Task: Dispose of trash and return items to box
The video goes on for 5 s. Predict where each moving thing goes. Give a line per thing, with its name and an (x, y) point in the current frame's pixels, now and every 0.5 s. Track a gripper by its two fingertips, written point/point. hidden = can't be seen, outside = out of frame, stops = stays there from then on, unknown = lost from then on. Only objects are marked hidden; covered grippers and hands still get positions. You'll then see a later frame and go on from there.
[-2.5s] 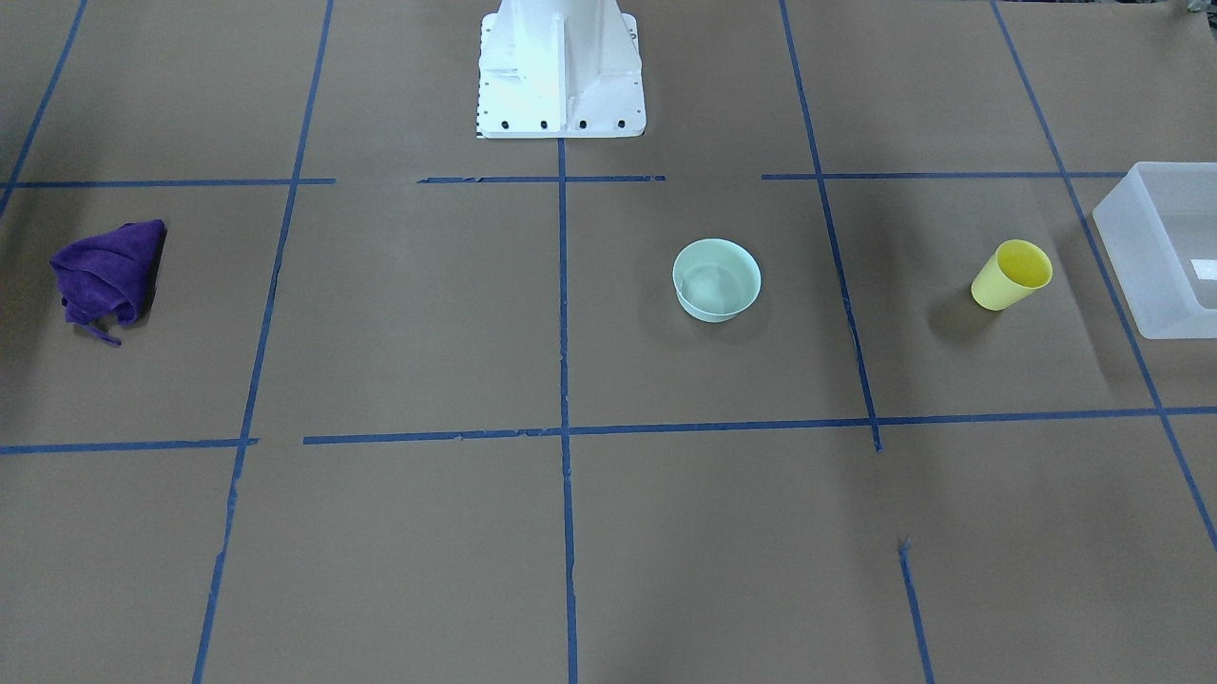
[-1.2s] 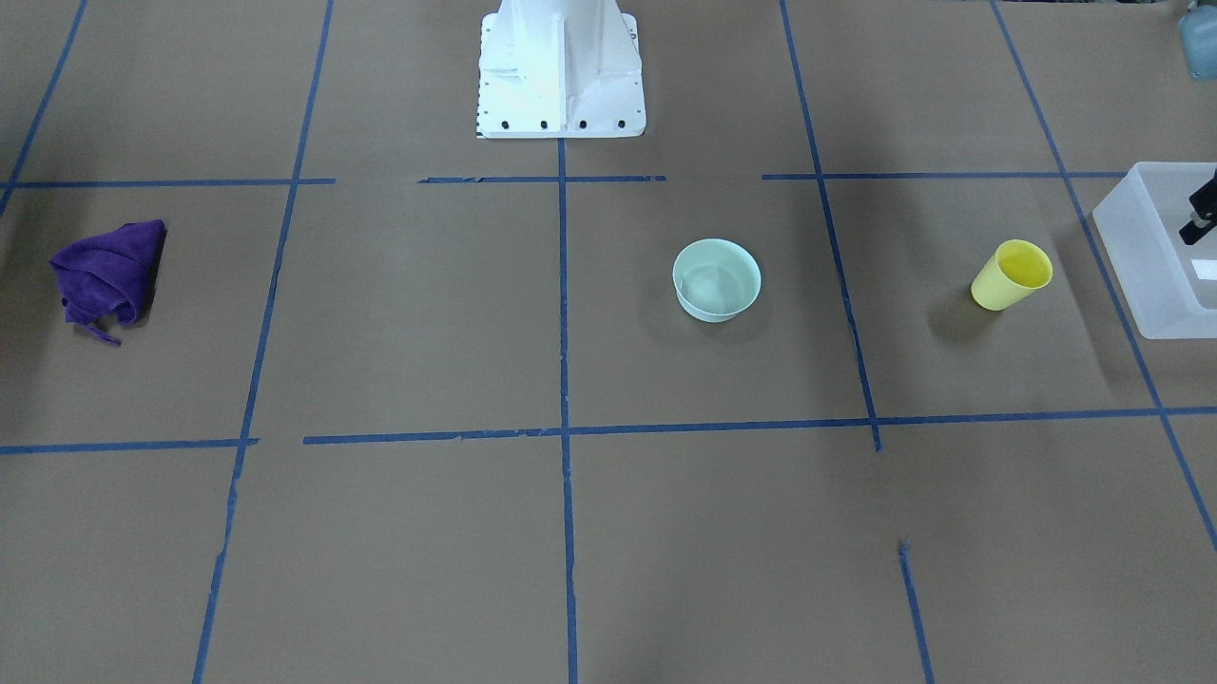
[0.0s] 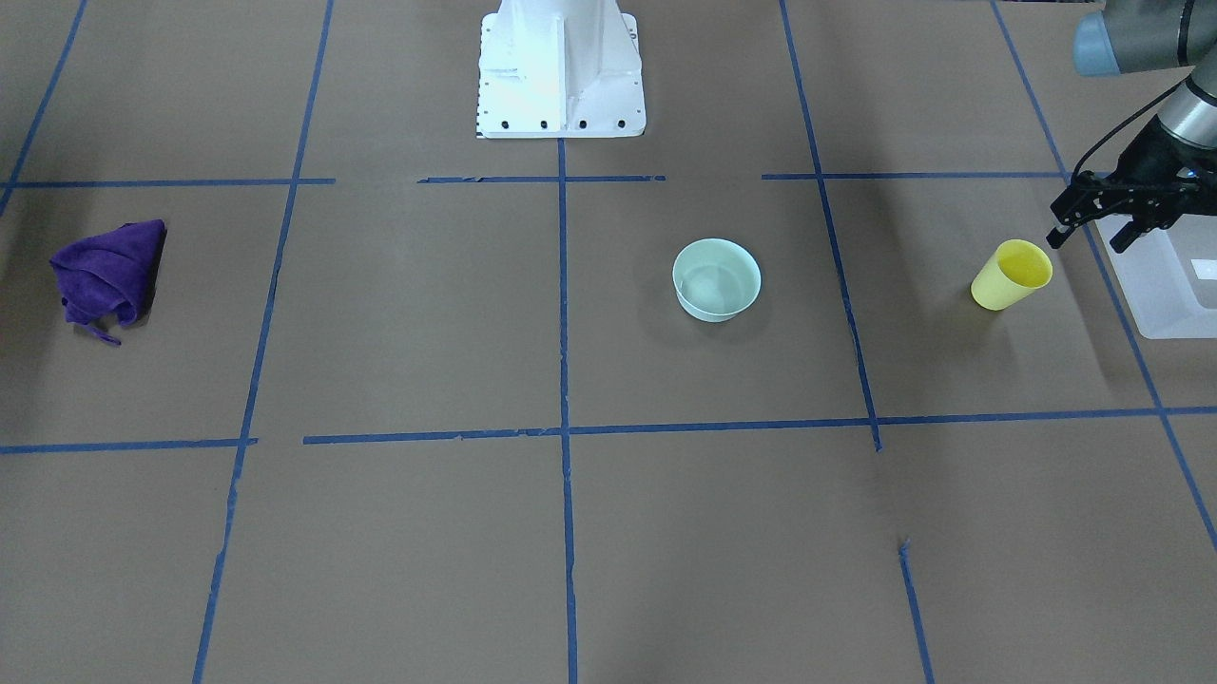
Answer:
yellow cup: (1012, 276) (1012, 276) (1011, 276) (1009, 276) (1008, 276) (1011, 261) (1030, 251) (1114, 270) (1177, 285) hidden hidden
robot's left gripper: (1108, 251)/(1049, 247) (1088, 276)/(1030, 272) (1071, 277)/(1012, 272) (1052, 280)/(1013, 277) (1030, 280)/(1025, 280) (1025, 258)/(1024, 258) (1037, 253)/(1035, 253) (1122, 276)/(1120, 276) outside outside outside
robot's right gripper: outside outside outside outside outside outside outside outside (49, 256)/outside (106, 250)/(40, 263) (119, 254)/(55, 267)

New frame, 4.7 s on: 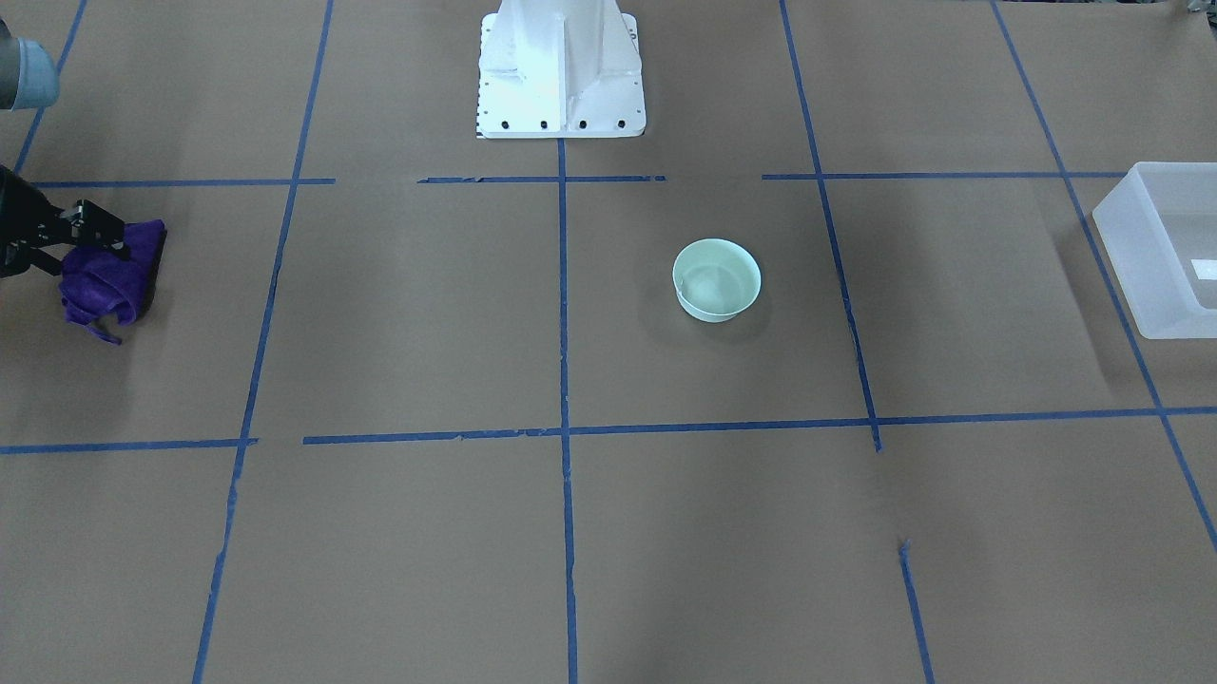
yellow cup: hidden hidden hidden hidden hidden hidden (1213, 236) (1200, 240) (1190, 245) stops
purple cloth: (110, 274) (112, 275) (114, 275) (104, 273) (90, 269) (54, 251) (23, 236) (14, 237) (8, 237) (7, 240) (4, 255)
robot's left gripper: outside outside outside outside outside outside outside outside (1207, 255)/(1205, 255) outside/(1195, 253) outside
robot's right gripper: (115, 251)/(49, 264) (116, 258)/(66, 268) (104, 263)/(97, 264) (88, 248)/(82, 250) (35, 223)/(29, 225) outside outside outside stops

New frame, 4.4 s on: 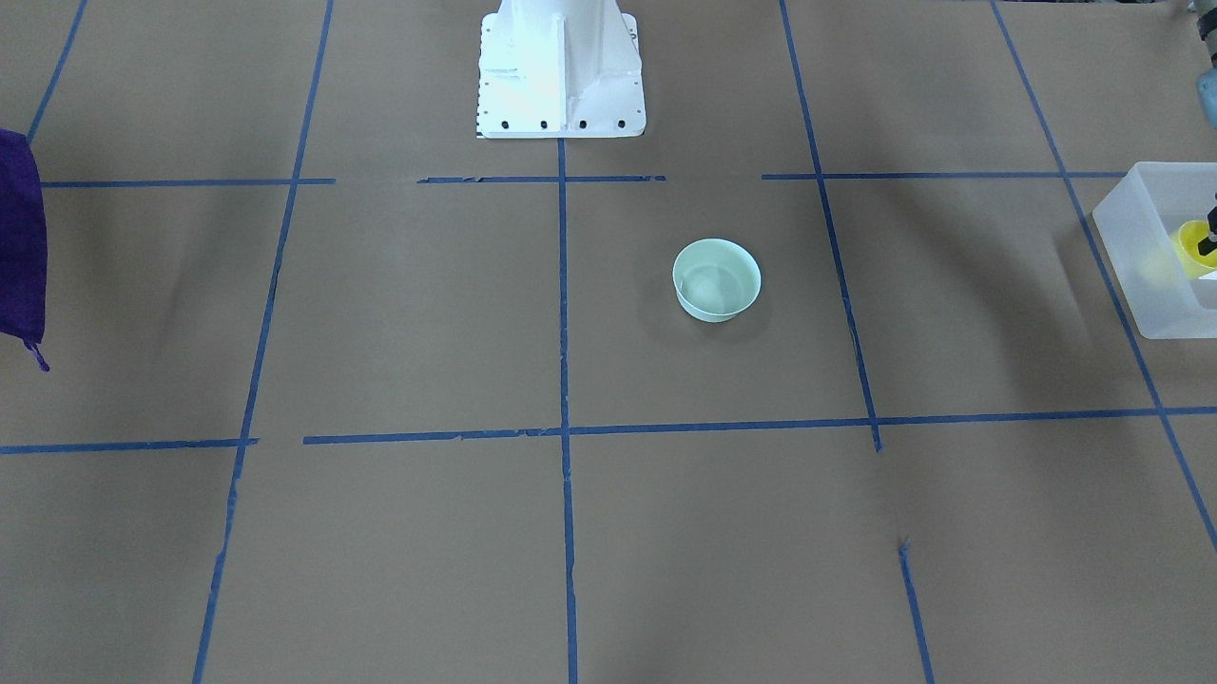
purple cloth: (8, 237) (4, 252) (2, 262) hidden hidden hidden hidden hidden hidden hidden hidden
robot's left gripper: outside/(1197, 254) outside/(1215, 252) outside outside (1140, 298)/(1072, 287) (987, 306)/(931, 294) (923, 320)/(868, 310) (853, 317)/(797, 312) (797, 304)/(737, 303) (770, 287)/(711, 289) (772, 278)/(716, 282)

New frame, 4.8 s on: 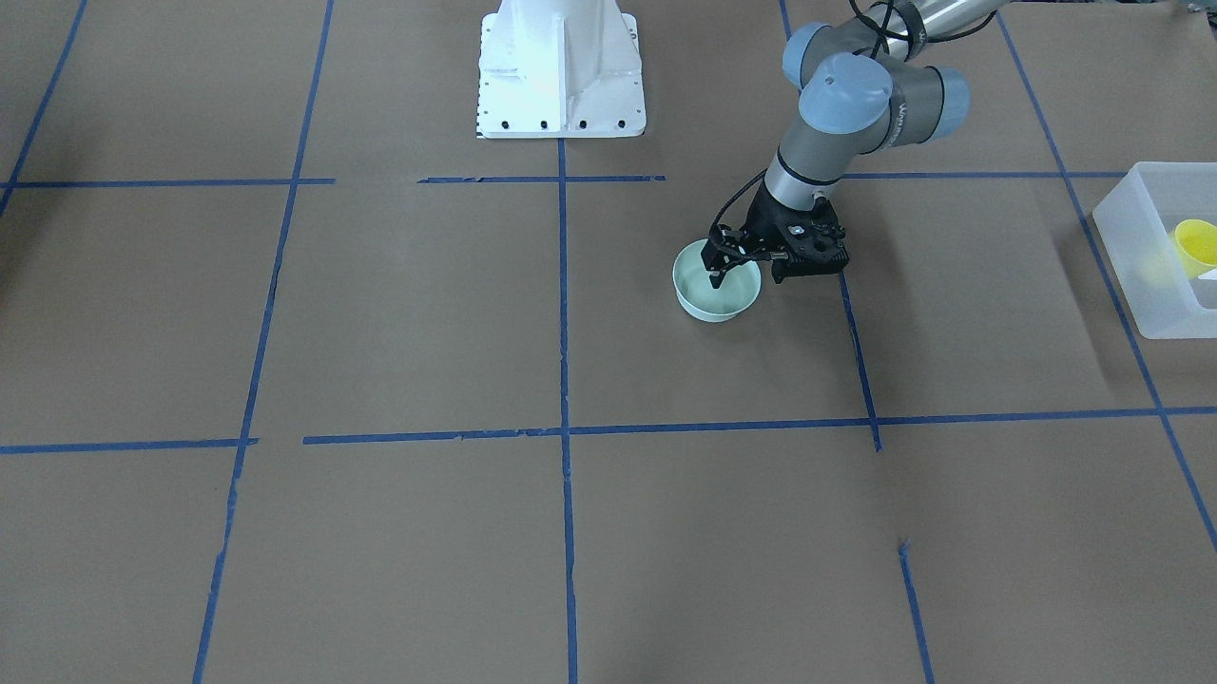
pale green bowl: (717, 279) (716, 269) (715, 259) (777, 259) (899, 267) (1020, 275) hidden hidden hidden hidden hidden
robot's left gripper: (770, 279)/(713, 283) (765, 279)/(725, 282) (741, 274)/(740, 274) (776, 260)/(774, 260) (873, 280)/(871, 280) (1037, 286)/(1034, 286) outside outside outside outside outside

